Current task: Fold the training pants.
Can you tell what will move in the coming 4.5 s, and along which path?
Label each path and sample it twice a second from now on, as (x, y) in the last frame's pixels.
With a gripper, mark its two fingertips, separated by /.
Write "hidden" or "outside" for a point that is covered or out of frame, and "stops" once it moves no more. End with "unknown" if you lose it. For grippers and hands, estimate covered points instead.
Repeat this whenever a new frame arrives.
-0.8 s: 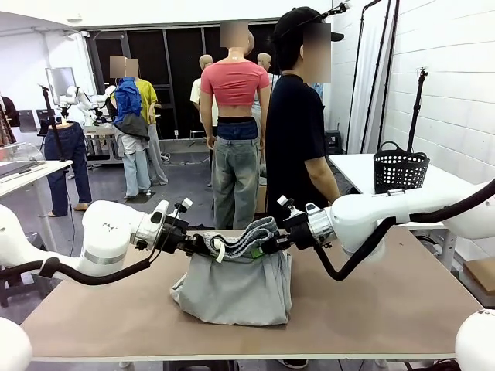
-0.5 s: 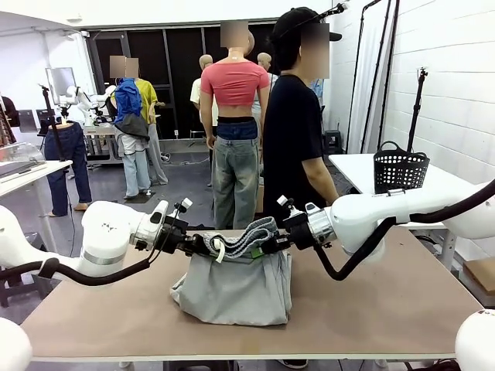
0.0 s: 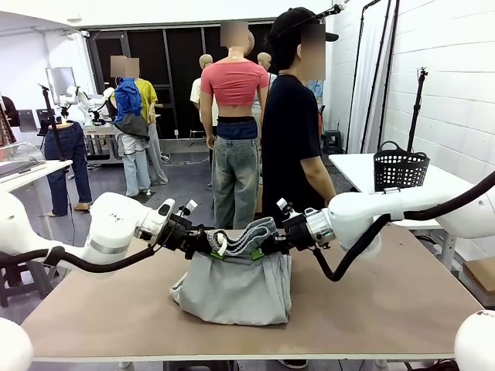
robot's left gripper: (224, 258)/(223, 259) (224, 258)/(223, 259) (225, 257)/(224, 258) (226, 263)/(225, 264) (225, 265)/(224, 267) (226, 261)/(225, 263) (226, 265)/(225, 266) (211, 261)/(204, 271) (207, 245)/(194, 262) (200, 230)/(186, 248)
robot's right gripper: (253, 257)/(252, 257) (254, 258)/(253, 257) (255, 257)/(254, 255) (256, 263)/(255, 261) (254, 265)/(253, 263) (255, 261)/(254, 259) (255, 264)/(254, 262) (279, 263)/(271, 255) (296, 256)/(280, 242) (301, 246)/(286, 232)

